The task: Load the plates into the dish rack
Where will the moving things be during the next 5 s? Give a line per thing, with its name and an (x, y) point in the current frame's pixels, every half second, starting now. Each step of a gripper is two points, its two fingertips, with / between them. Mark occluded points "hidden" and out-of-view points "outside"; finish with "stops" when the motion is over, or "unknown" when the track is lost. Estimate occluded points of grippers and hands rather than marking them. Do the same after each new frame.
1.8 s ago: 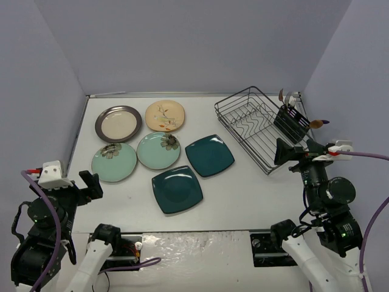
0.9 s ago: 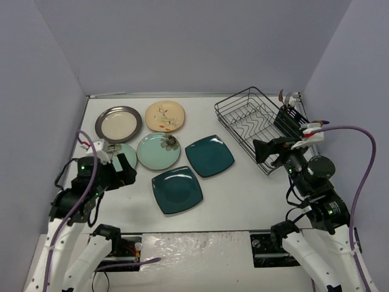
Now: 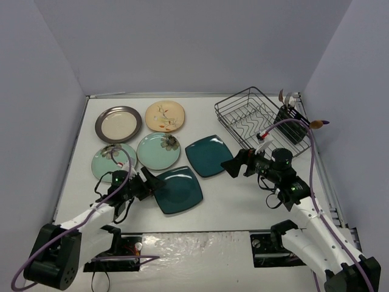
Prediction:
dark teal square plate: (177, 190) (182, 189) (181, 192) (182, 192) (185, 186) (187, 179) (187, 179) (188, 177) (195, 169) (220, 129) (256, 93)
robot's left gripper: (155, 189)/(165, 182) (162, 186)/(164, 185) (161, 186)/(162, 186) (161, 188)/(162, 188) (163, 178)/(164, 177) (164, 173)/(164, 173) (164, 173)/(164, 173) (164, 171)/(164, 171) (159, 170)/(162, 169) (133, 160)/(152, 157) (105, 155)/(131, 153)
robot's right gripper: (221, 163)/(237, 157) (220, 165)/(235, 159) (217, 169)/(231, 164) (209, 173)/(222, 169) (204, 177)/(215, 172) (195, 177)/(202, 170) (195, 177)/(198, 175) (198, 174)/(199, 173) (203, 165)/(204, 163) (220, 131)/(223, 129) (263, 86)/(266, 84)

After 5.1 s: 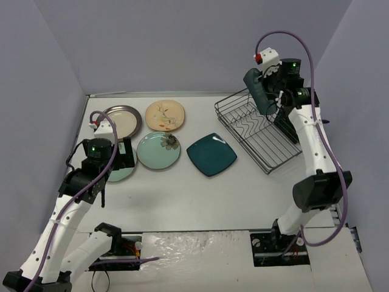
dark teal square plate: (260, 92) (267, 99) (266, 104) (264, 106) (264, 106) (264, 105) stops
robot's left gripper: (104, 156)/(130, 154) (102, 161)/(128, 158) (103, 161)/(129, 159) (104, 161)/(129, 159) (105, 161)/(130, 159) (105, 161)/(130, 159) (107, 161)/(132, 160) (139, 161)/(159, 156) (176, 169)/(192, 161) (192, 166)/(204, 158) (199, 164)/(200, 163)
robot's right gripper: (265, 89)/(268, 87) (270, 94)/(273, 92) (270, 98)/(272, 97) (266, 101)/(268, 99) (265, 100)/(269, 97) (268, 99)/(280, 90) (266, 90)/(288, 80) (263, 82)/(286, 85) (245, 121)/(261, 121) (238, 133)/(255, 130) (238, 137)/(255, 134)

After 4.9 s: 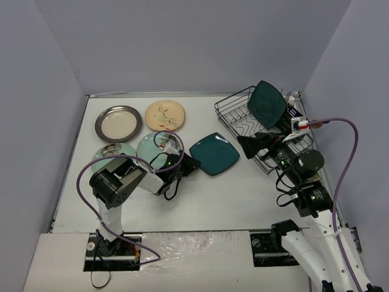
dark teal square plate: (215, 154) (208, 163) (200, 171) (193, 178) (192, 181) (190, 182) (191, 183) (191, 183) (190, 183) (190, 180) (194, 177)
robot's left gripper: (198, 164)/(201, 163) (192, 168)/(194, 168) (181, 166)/(182, 166) (174, 176)/(175, 176) (171, 181)/(172, 181) (170, 185)/(171, 185) (172, 184)/(173, 183) (170, 184)/(177, 181) (167, 185)/(181, 177) (168, 187)/(181, 178) (174, 184)/(179, 180)
robot's right gripper: (238, 136)/(255, 133) (233, 138)/(250, 136) (211, 154)/(224, 153) (206, 170)/(219, 170) (204, 175)/(217, 173) (202, 176)/(212, 174) (208, 175)/(210, 175) (208, 177)/(209, 177) (207, 175)/(208, 176) (208, 173)/(208, 173) (210, 170)/(211, 170)

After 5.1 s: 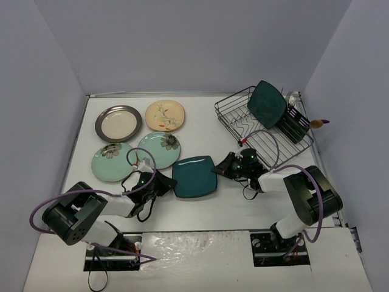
dark teal square plate: (194, 176) (192, 184) (190, 181) (188, 181) (186, 181) (185, 181) (185, 181) (186, 179) (184, 179) stops
robot's left gripper: (175, 183)/(177, 182) (171, 188)/(173, 187) (169, 182)/(170, 181) (168, 179)/(169, 179) (169, 180)/(170, 180) (167, 177)/(168, 177) (166, 177)/(167, 176) (167, 176)/(168, 175) (166, 173)/(168, 172) (162, 171)/(164, 170) (160, 180)/(161, 180)
robot's right gripper: (212, 170)/(213, 171) (210, 176)/(211, 177) (205, 174)/(207, 174) (201, 179)/(205, 180) (198, 180)/(203, 181) (196, 179)/(201, 180) (194, 180)/(199, 180) (193, 180)/(198, 180) (195, 186)/(197, 187) (197, 185)/(198, 186) (200, 181)/(200, 181)

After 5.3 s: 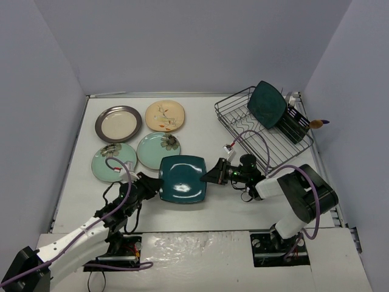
dark teal square plate: (182, 179) (182, 179) (182, 178) (181, 178) (181, 177) (181, 176) (182, 175) (182, 174) (183, 171) (185, 163) (200, 143)
robot's left gripper: (160, 180)/(162, 179) (160, 185)/(167, 181) (157, 188)/(170, 182) (162, 184)/(171, 179) (168, 179)/(170, 178) (168, 177)/(170, 176) (169, 178)/(170, 177) (170, 175)/(171, 175) (170, 172)/(171, 172) (167, 170)/(170, 168) (150, 165)/(166, 160)
robot's right gripper: (200, 178)/(201, 178) (200, 177)/(201, 177) (200, 176)/(201, 176) (198, 174)/(199, 175) (199, 174)/(199, 175) (196, 171)/(199, 172) (193, 170)/(197, 170) (191, 172)/(195, 173) (192, 168)/(193, 169) (195, 163)/(195, 162) (210, 141)/(212, 140)

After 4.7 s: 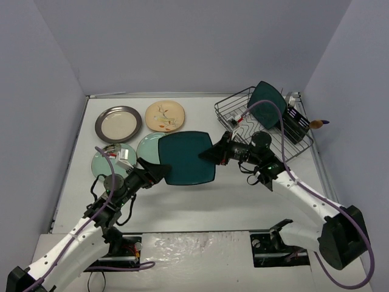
dark teal square plate: (187, 158) (217, 127) (255, 91) (258, 100) (260, 106) (261, 101) (263, 103) (260, 109) stops
robot's left gripper: (161, 169)/(169, 165) (130, 155)/(152, 151) (112, 159)/(139, 161) (105, 162)/(132, 163) stops
robot's right gripper: (200, 153)/(201, 152) (221, 126)/(224, 125) (260, 87)/(263, 86) (263, 97)/(265, 95) (263, 98)/(265, 96) (265, 94)/(268, 92) (267, 97)/(270, 95) (262, 104)/(265, 102) (262, 104)/(264, 102) (261, 105)/(267, 100) (262, 102)/(274, 95)

